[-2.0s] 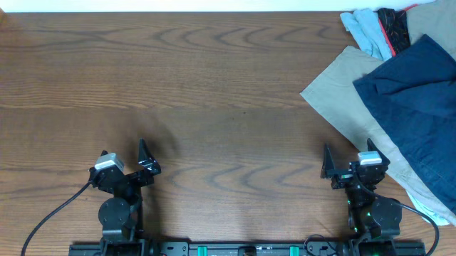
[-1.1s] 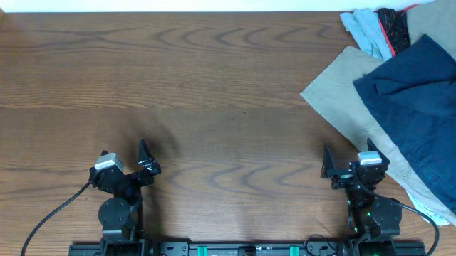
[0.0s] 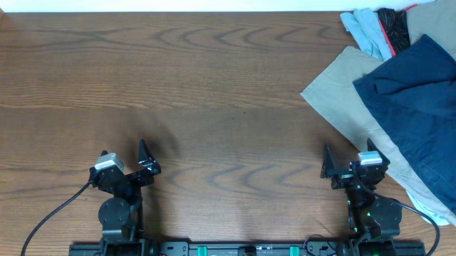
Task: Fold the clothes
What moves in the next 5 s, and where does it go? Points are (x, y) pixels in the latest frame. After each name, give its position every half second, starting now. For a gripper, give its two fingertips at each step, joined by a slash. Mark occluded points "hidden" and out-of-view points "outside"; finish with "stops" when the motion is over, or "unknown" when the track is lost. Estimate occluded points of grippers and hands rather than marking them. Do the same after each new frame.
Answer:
navy blue shorts: (420, 112) (420, 112) (420, 112) (420, 112) (420, 112) (421, 112) (423, 112) (395, 97) (348, 75) (348, 73) (340, 75)
robot's left gripper: (108, 152)/(142, 141) (110, 153)/(144, 142) (109, 134)/(144, 122) (110, 114)/(145, 103) (113, 114)/(148, 103) stops
robot's right gripper: (326, 145)/(365, 140) (331, 142)/(371, 141) (352, 122)/(393, 128) (365, 97)/(405, 101) (357, 98)/(390, 98) (370, 98)/(387, 99) (378, 95)/(378, 95) (337, 9)/(338, 9) (214, 96)/(226, 87) (248, 88)/(274, 75) (263, 95)/(285, 83)

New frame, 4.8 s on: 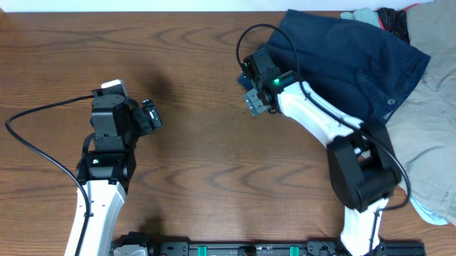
navy blue shorts: (347, 73) (329, 77) (311, 81) (301, 84) (301, 84) (301, 84) (301, 84) (299, 83) (278, 80) (218, 81) (181, 84)
robot's left gripper: (114, 114)/(149, 103) (114, 114)/(149, 103) (114, 114)/(149, 103) (113, 110)/(148, 99) (131, 110)/(162, 98) (184, 118)/(212, 111) (229, 135)/(254, 126) (256, 127)/(268, 122) (231, 114)/(232, 114) (101, 67)/(116, 48) (169, 136)/(186, 112)
robot's right gripper: (255, 101)/(279, 87) (276, 89)/(277, 89) (217, 91)/(219, 90) (224, 99)/(237, 90) (289, 90)/(315, 84) (303, 108)/(332, 103) (313, 106)/(345, 104) (320, 106)/(352, 106) (336, 108)/(368, 108) (342, 107)/(376, 109) (339, 102)/(373, 105)

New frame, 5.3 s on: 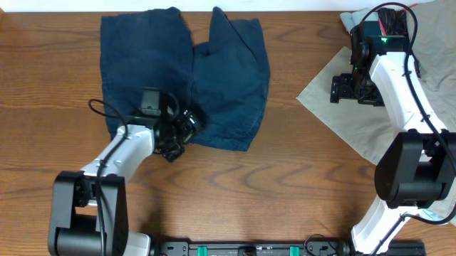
navy blue shorts: (181, 84) (178, 84) (161, 84) (148, 92) (148, 92) (152, 92) (168, 88) (175, 89) (172, 87) (160, 86) (160, 86)
robot's left gripper: (183, 150)/(203, 127) (169, 136)/(170, 135) (85, 112)/(94, 97) (138, 165)/(155, 136) (162, 189)/(176, 159) (162, 188)/(175, 158) (163, 185)/(174, 155) (171, 171)/(177, 151) (150, 150)/(150, 149) (133, 175)/(139, 148) (133, 170)/(139, 151)
robot's right gripper: (339, 101)/(373, 104) (339, 101)/(373, 104) (320, 93)/(351, 96) (272, 80)/(300, 77) (242, 82)/(264, 79) (240, 80)/(241, 80) (292, 85)/(292, 85) (287, 88)/(287, 88) (287, 102)/(287, 102) (262, 108)/(262, 108) (262, 106)/(262, 106)

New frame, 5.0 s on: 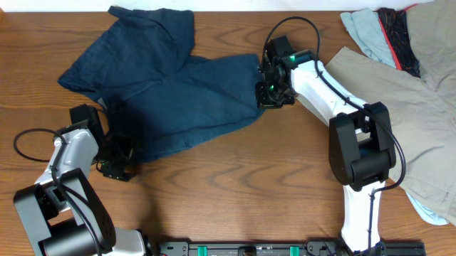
navy blue shorts: (160, 86) (172, 86) (206, 89) (208, 98) (205, 102) (203, 102) (205, 101) (220, 114) (235, 129) (239, 137) (238, 138)
robot's left gripper: (134, 172)/(140, 150) (145, 150)/(146, 149) (171, 150)/(171, 150) (169, 175)/(170, 175) (161, 172)/(161, 172) (161, 168)/(162, 168) (162, 167)/(162, 167) (171, 180)/(172, 180) (169, 191)/(169, 190) (164, 172)/(165, 172) (164, 164)/(165, 164)
robot's right gripper: (262, 106)/(262, 106) (273, 103)/(273, 103) (338, 109)/(338, 109) (352, 126)/(359, 128) (312, 147)/(329, 152) (296, 149)/(311, 156) (298, 145)/(298, 145) (342, 154)/(342, 154) (355, 182)/(355, 182) (351, 116)/(364, 121) (287, 94)/(299, 98)

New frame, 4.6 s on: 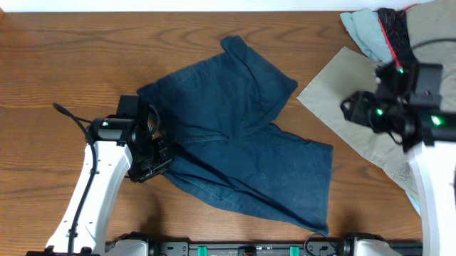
navy blue shorts: (239, 139) (238, 138) (244, 133) (256, 127) (256, 128) (256, 128) (256, 128) (256, 128) (256, 128) (256, 128) (257, 120)
robot's left gripper: (164, 169)/(165, 168) (164, 162)/(165, 162) (164, 157)/(165, 157) (164, 154)/(165, 154) (166, 130)/(167, 130) (168, 135)/(169, 135) (168, 141)/(168, 140) (171, 130)/(172, 129) (177, 130)/(177, 129) (177, 130)/(177, 130) (177, 126)/(178, 125)
robot's right gripper: (337, 102)/(351, 106) (282, 94)/(293, 98) (283, 86)/(283, 86) (324, 95)/(334, 103) (326, 127)/(343, 137) (307, 155)/(327, 159) (316, 163)/(316, 163) (327, 103)/(327, 103) (312, 136)/(332, 136) (308, 162)/(326, 161) (318, 142)/(318, 142)

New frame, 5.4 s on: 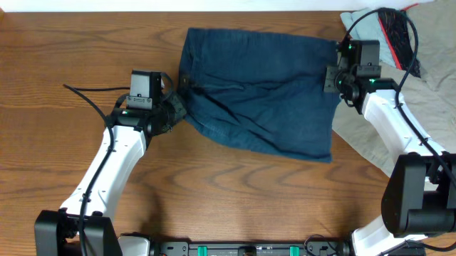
navy blue shorts: (262, 92) (262, 94) (261, 95) (261, 95) (254, 95) (245, 98) (242, 106) (238, 108) stops
robot's left gripper: (182, 109)/(183, 109) (185, 117)/(186, 117) (185, 120)/(186, 119) (185, 124)/(185, 124) (177, 117)/(178, 116) (152, 111)/(153, 111) (154, 113)/(155, 113) (153, 110)/(154, 109) (151, 108)/(153, 107) (132, 130)/(155, 106) (139, 144)/(162, 121)
robot's right gripper: (320, 76)/(343, 77) (308, 128)/(339, 140) (313, 150)/(338, 170) (322, 155)/(323, 155) (340, 136)/(340, 136) (358, 113)/(358, 113) (339, 75)/(339, 75) (309, 59)/(309, 59) (295, 57)/(297, 57) (282, 60)/(311, 62) (279, 66)/(307, 68)

